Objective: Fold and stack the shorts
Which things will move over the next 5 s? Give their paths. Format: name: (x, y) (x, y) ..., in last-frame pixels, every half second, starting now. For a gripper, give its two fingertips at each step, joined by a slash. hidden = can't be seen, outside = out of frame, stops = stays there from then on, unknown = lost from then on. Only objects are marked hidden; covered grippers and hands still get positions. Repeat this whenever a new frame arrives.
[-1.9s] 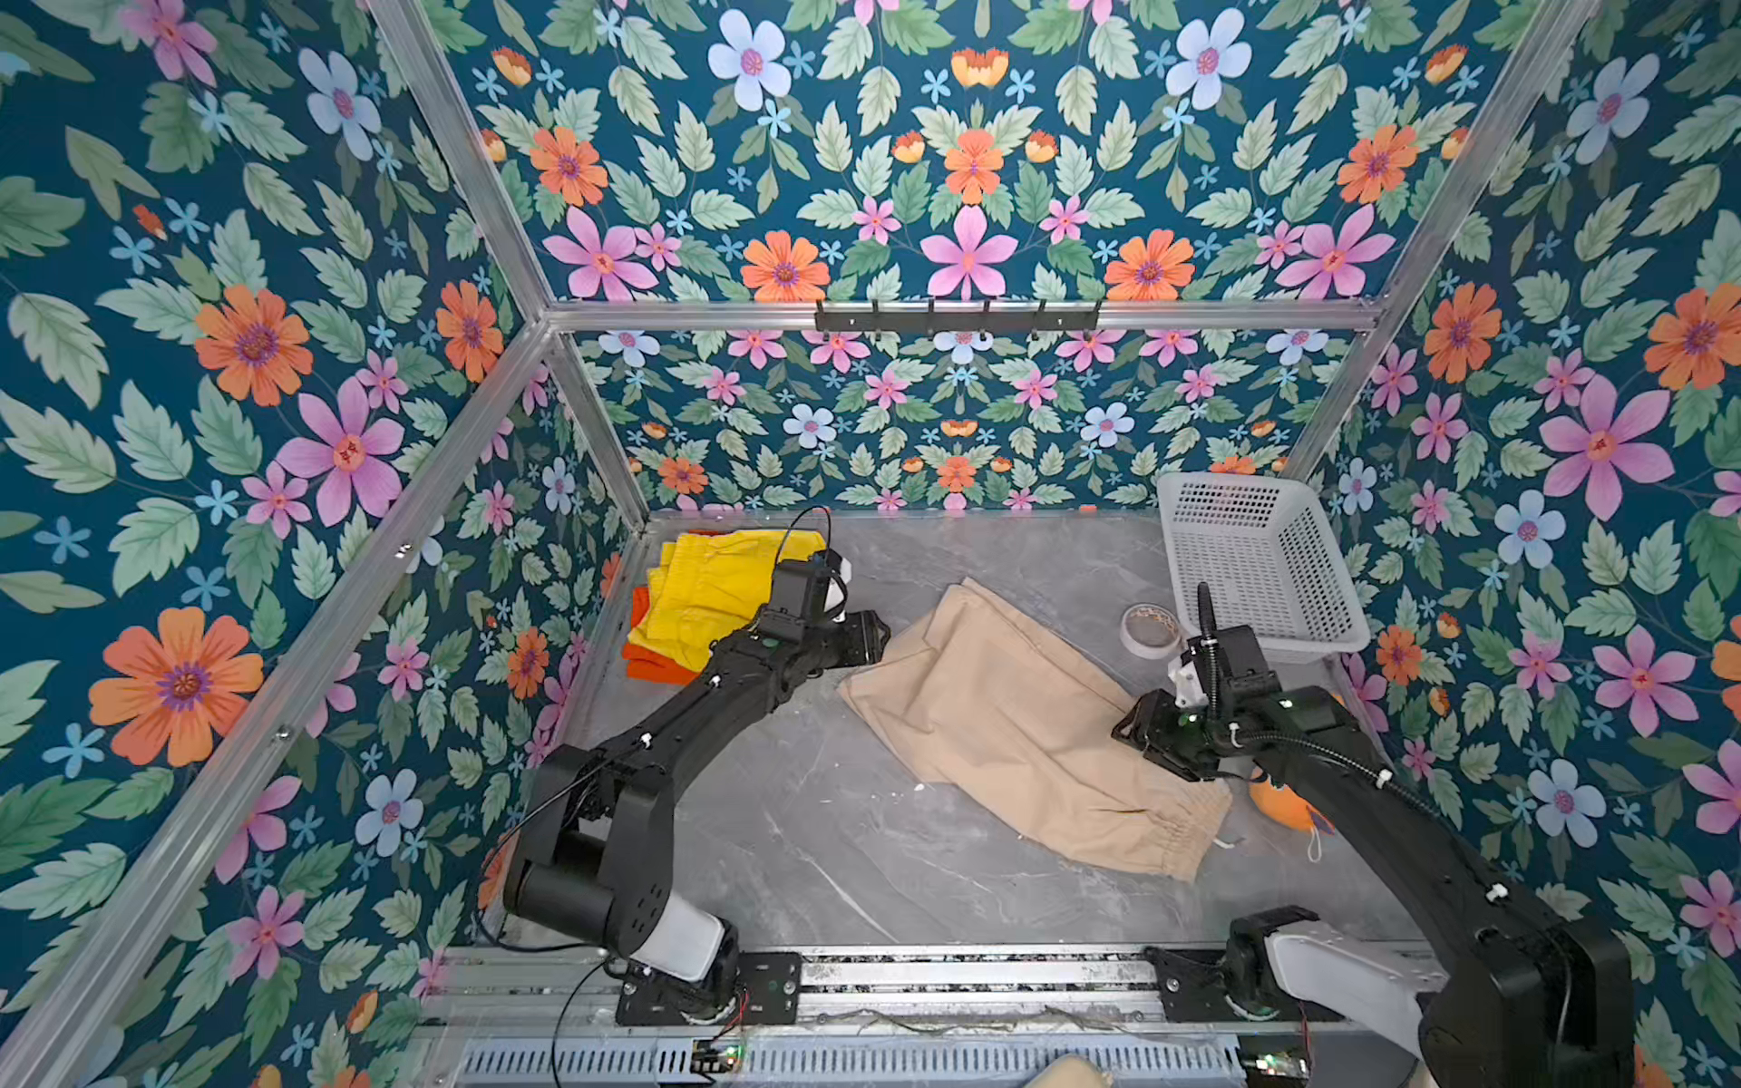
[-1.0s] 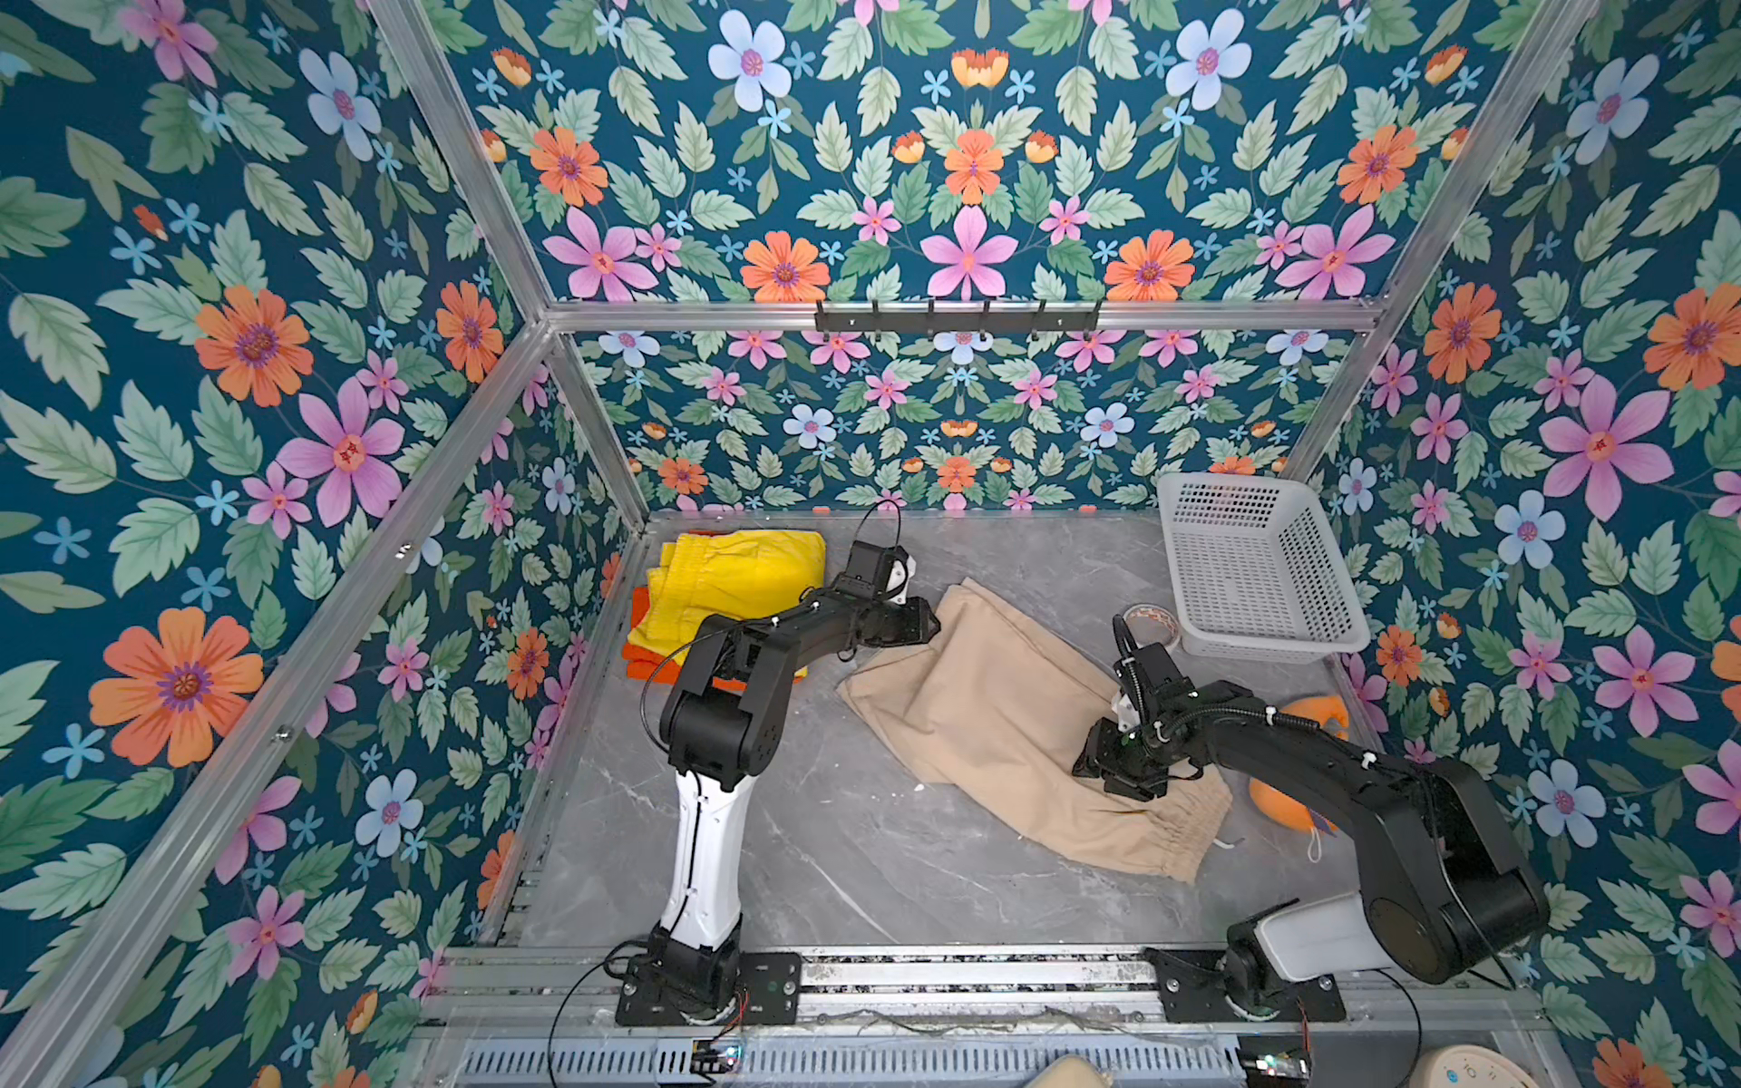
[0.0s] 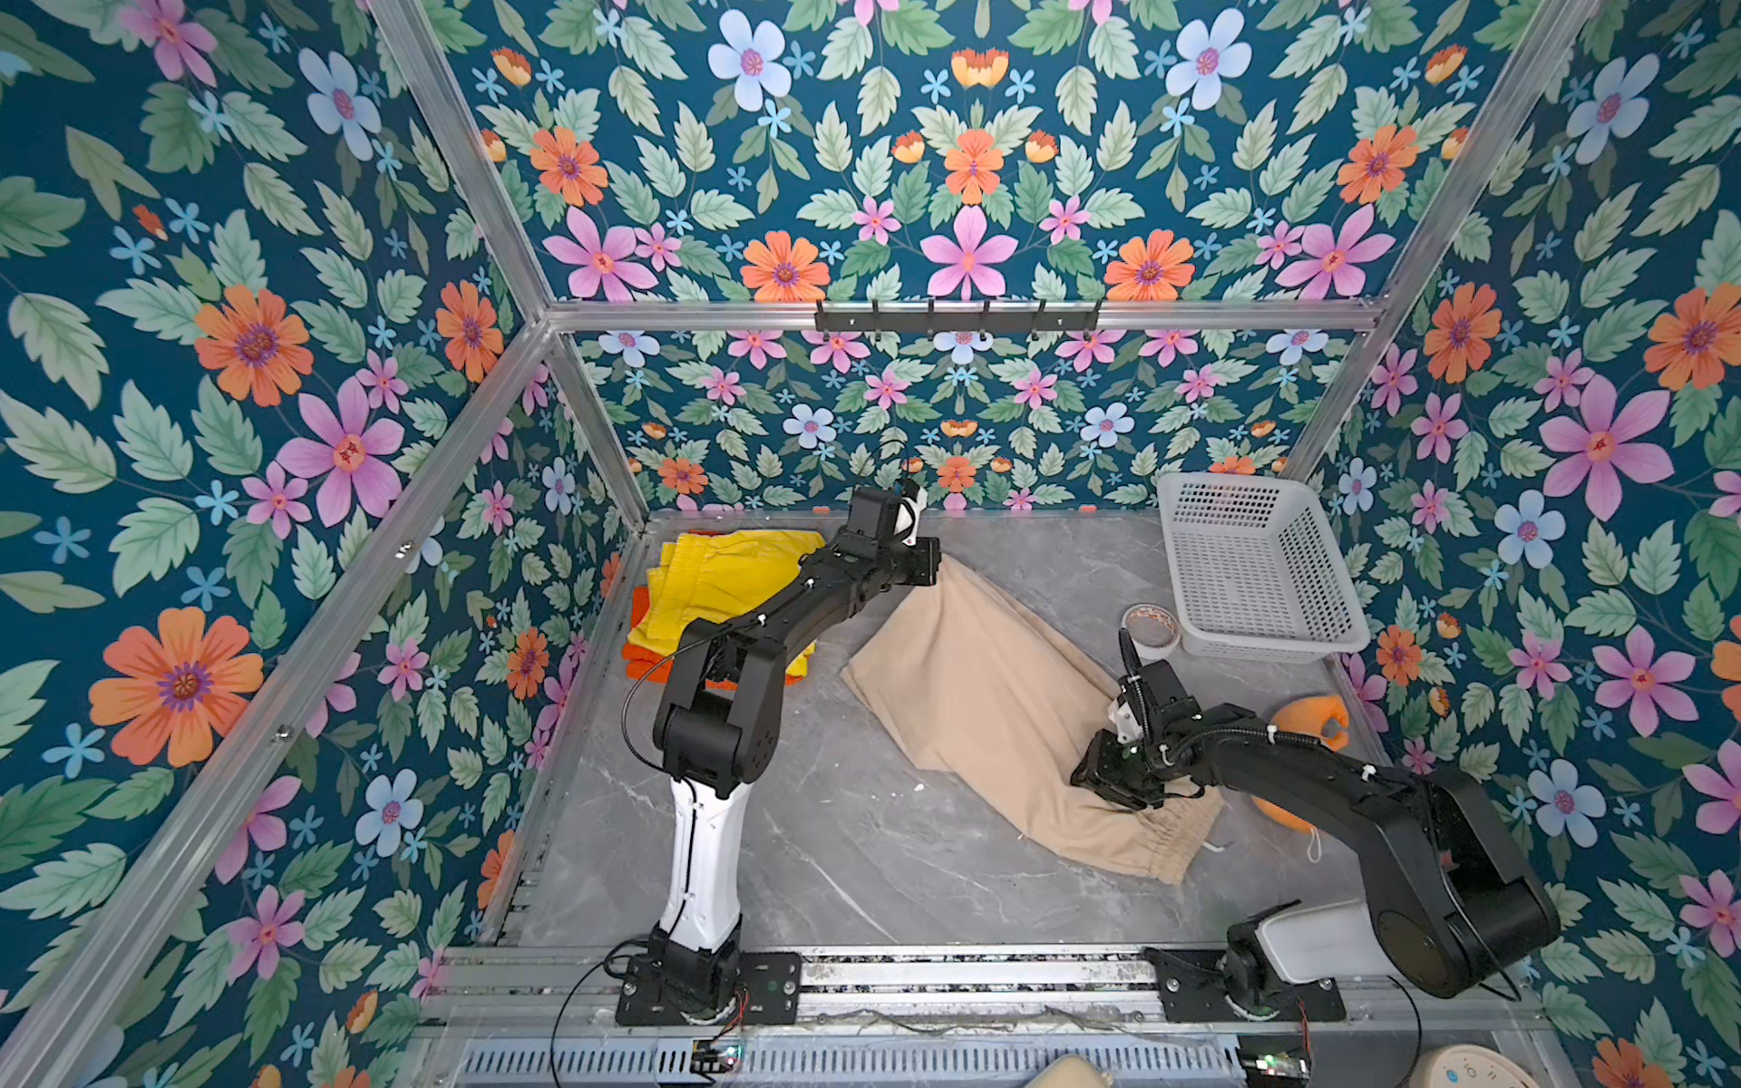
beige shorts: (1017, 718) (1017, 723) (1017, 724) (1000, 718) (985, 715) (984, 715) (979, 713) (979, 712) (974, 710) (976, 710) (1006, 710)
robot's left gripper: (937, 557)/(938, 557) (915, 557)/(938, 559) (948, 614)/(969, 618) (894, 683)/(915, 684) (889, 622)/(922, 626) (1075, 681)/(1100, 716) (1145, 787)/(1151, 842) (1125, 802)/(1129, 837) (1118, 788)/(1124, 807) (1121, 780)/(1128, 798) (1091, 709)/(1117, 747)
robot's right gripper: (1074, 790)/(1098, 802) (1074, 769)/(1104, 785) (1114, 767)/(1144, 789) (1102, 794)/(1132, 816) (1087, 700)/(1114, 719) (1228, 717)/(1238, 750) (1245, 735)/(1248, 773) (1236, 741)/(1239, 783) (1173, 762)/(1178, 815) (1145, 750)/(1150, 803) (1159, 716)/(1162, 725)

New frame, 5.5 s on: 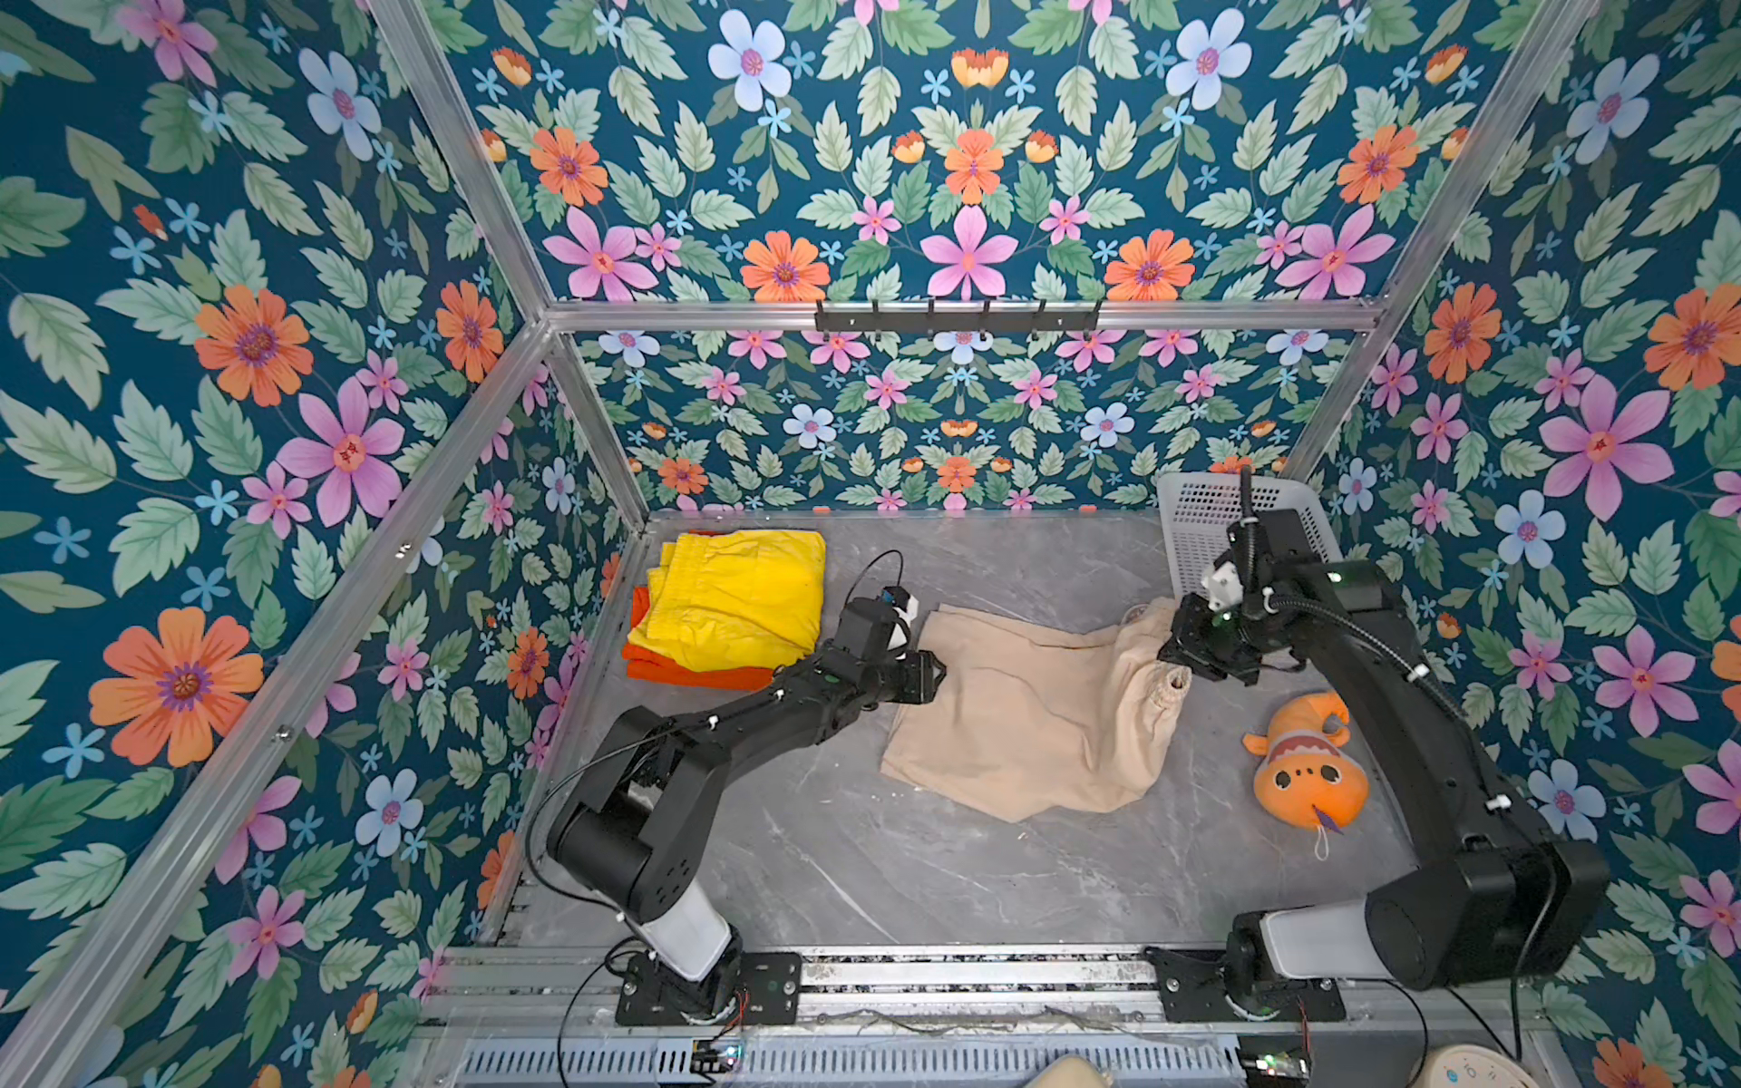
beige shorts: (1036, 710) (1015, 696) (998, 704) (998, 704) (998, 701) (998, 696) (996, 696) (903, 590) (769, 559) (736, 583) (737, 590)
robot's left gripper: (917, 670)/(946, 672) (912, 696)/(932, 694) (912, 693)/(932, 691) (869, 655)/(909, 649) (892, 715)/(934, 706) (911, 711)/(948, 705) (930, 698)/(934, 697) (832, 569)/(837, 569) (684, 530)/(690, 529) (659, 584)/(686, 580) (594, 540)/(671, 526)
robot's right gripper: (1160, 655)/(1168, 660) (1082, 627)/(1092, 628) (971, 663)/(988, 662) (976, 649)/(1019, 659) (1065, 705)/(1108, 729) (1055, 723)/(1084, 738) (1063, 719)/(1065, 720) (978, 601)/(980, 602) (831, 544)/(833, 545) (807, 607)/(823, 612) (873, 551)/(929, 555)

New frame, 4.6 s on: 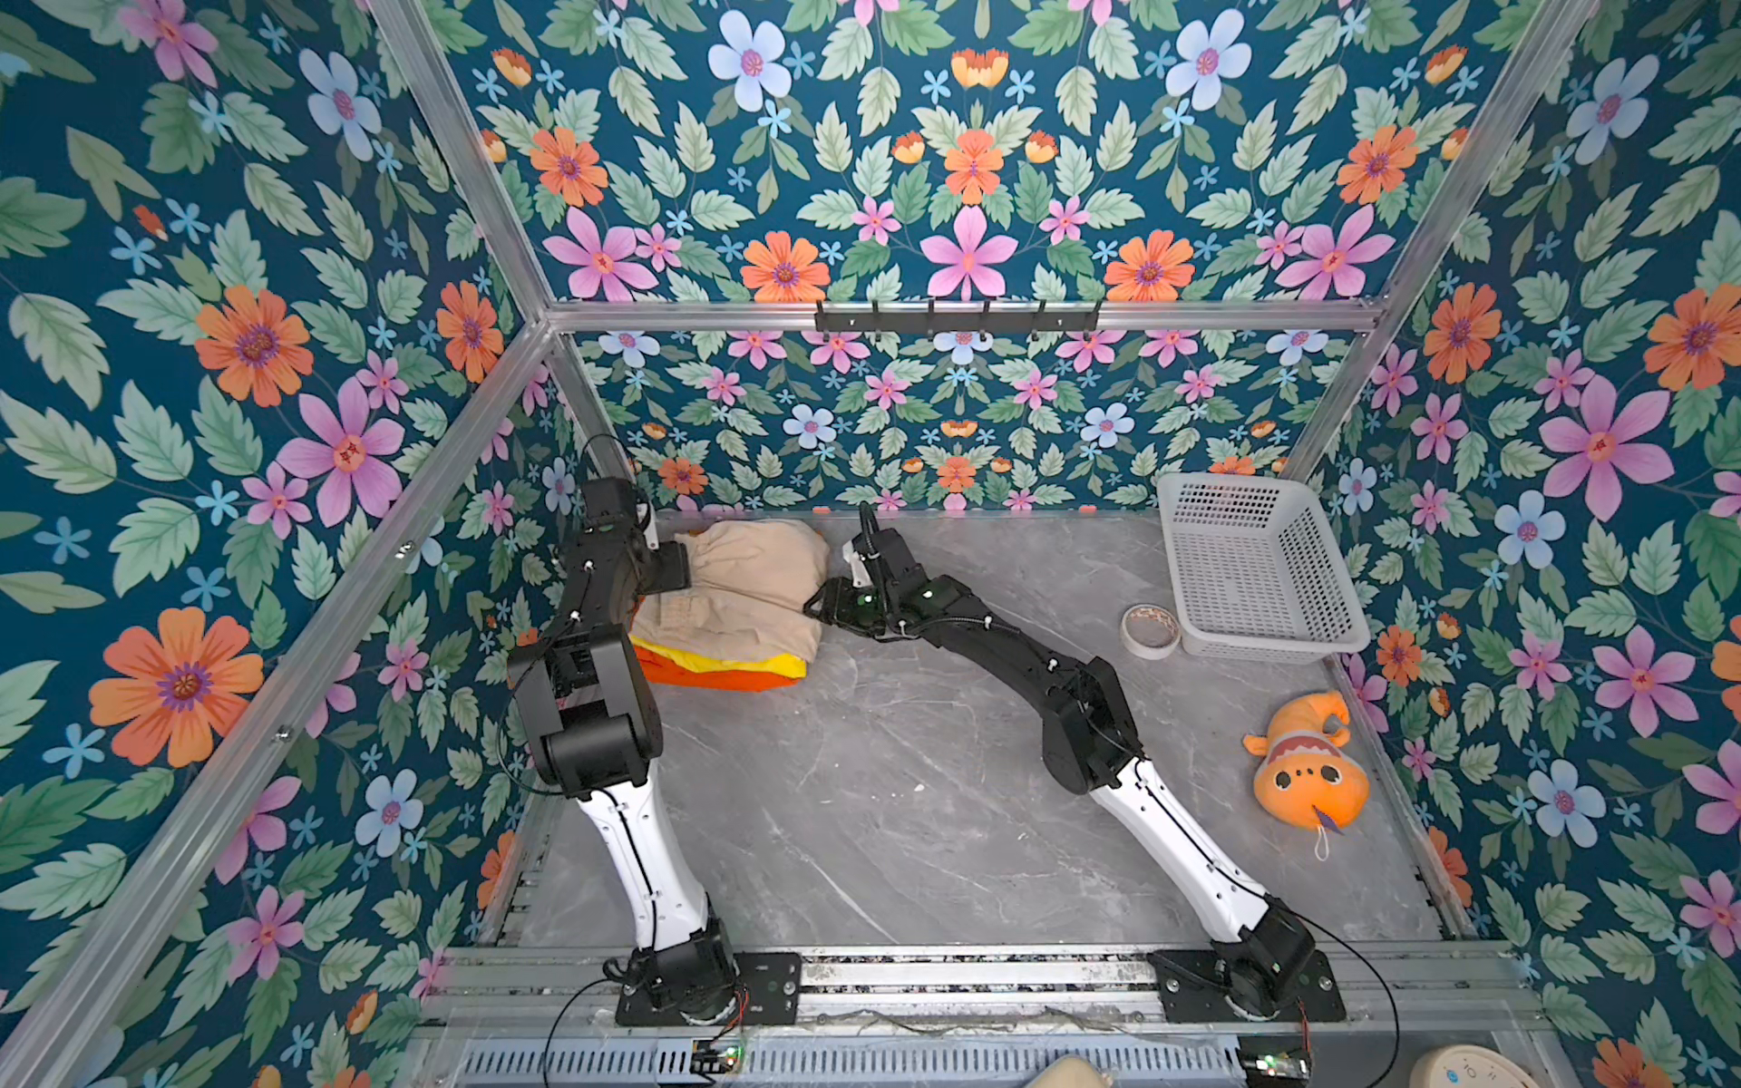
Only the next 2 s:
robot's left gripper: (643, 578)/(686, 571) (615, 583)/(690, 568) (690, 699)/(755, 685) (673, 672)/(740, 657) (670, 668)/(737, 651)
robot's right gripper: (805, 605)/(831, 613) (918, 552)/(976, 553) (1152, 659)/(1219, 670) (1172, 680)/(1234, 693) (1156, 668)/(1216, 673)

